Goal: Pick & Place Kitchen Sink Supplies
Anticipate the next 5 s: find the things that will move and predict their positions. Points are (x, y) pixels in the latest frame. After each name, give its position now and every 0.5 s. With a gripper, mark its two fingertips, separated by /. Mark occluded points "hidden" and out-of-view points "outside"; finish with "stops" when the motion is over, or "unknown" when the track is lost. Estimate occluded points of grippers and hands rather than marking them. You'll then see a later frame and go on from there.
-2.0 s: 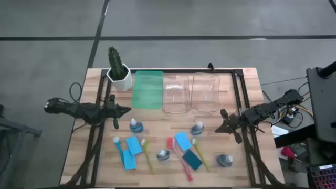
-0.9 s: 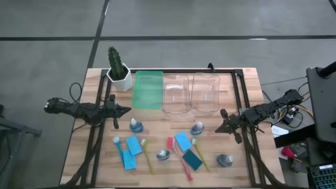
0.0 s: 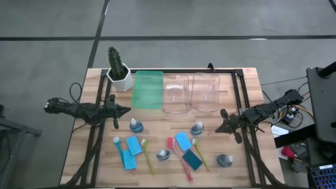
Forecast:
robot's right gripper: (215, 132)/(215, 132) (217, 126)/(217, 126) (210, 127)/(209, 124) (210, 144)/(211, 139) (223, 161)/(227, 155) (226, 165)/(231, 158) stops

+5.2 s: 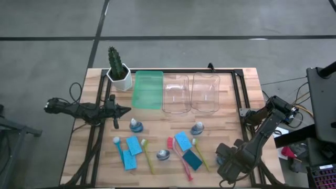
blue dish soap bottle: (225, 160) (224, 154) (218, 138) (214, 121) (212, 105) (211, 89) (209, 82) stops
robot's right gripper: (228, 162)/(231, 158) (228, 156)/(230, 152) (222, 139)/(224, 135) (221, 120)/(224, 117) (218, 101)/(221, 97) (216, 84)/(219, 81) (211, 82)/(214, 79) (209, 79)/(212, 76) (208, 82)/(211, 79) (208, 81)/(213, 76) (212, 80)/(217, 75)

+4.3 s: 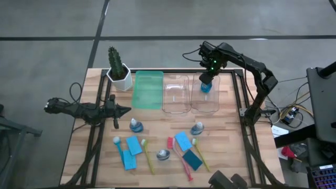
robot's right gripper: (208, 81)/(212, 78) (211, 80)/(216, 76) (213, 83)/(217, 77) (210, 91)/(213, 84) (206, 102)/(208, 95) (203, 115)/(203, 106) (200, 123)/(200, 113) (200, 125)/(199, 115) (200, 127)/(199, 118) (200, 130)/(199, 121) (199, 131)/(199, 123)

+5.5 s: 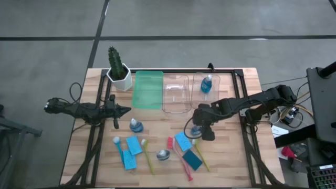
blue dish soap bottle: (197, 129) (198, 130) (199, 121) (200, 110) (202, 96) (205, 88) (207, 90) (211, 93) stops
robot's right gripper: (198, 131)/(198, 124) (199, 130)/(198, 125) (199, 123)/(199, 117) (200, 111)/(201, 106) (203, 97)/(204, 92) (206, 88)/(208, 83) (208, 90)/(210, 86) (211, 92)/(213, 88) stops

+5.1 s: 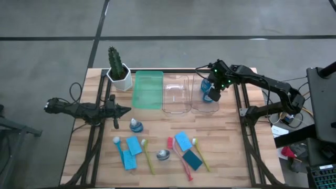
robot's right gripper: (209, 93)/(212, 88) (208, 90)/(211, 85) (206, 85)/(209, 80) (202, 96)/(204, 90) (201, 111)/(202, 105) (202, 123)/(203, 116) (201, 138)/(202, 132) (200, 148)/(202, 141) (198, 151)/(201, 144) stops

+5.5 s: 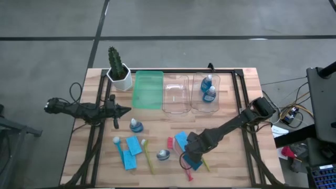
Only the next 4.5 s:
lime green dish brush: (201, 154) (201, 154) (201, 154) (202, 153) (202, 151) (200, 148) (198, 140) (192, 128) (186, 114) (179, 98)
robot's right gripper: (197, 151)/(200, 145) (197, 152)/(201, 146) (198, 151)/(200, 147) (199, 150)/(200, 148) (198, 149)/(198, 149) (196, 146)/(196, 146) (194, 138)/(194, 137) (187, 127)/(188, 127) (180, 111)/(181, 110) (174, 95)/(175, 94)

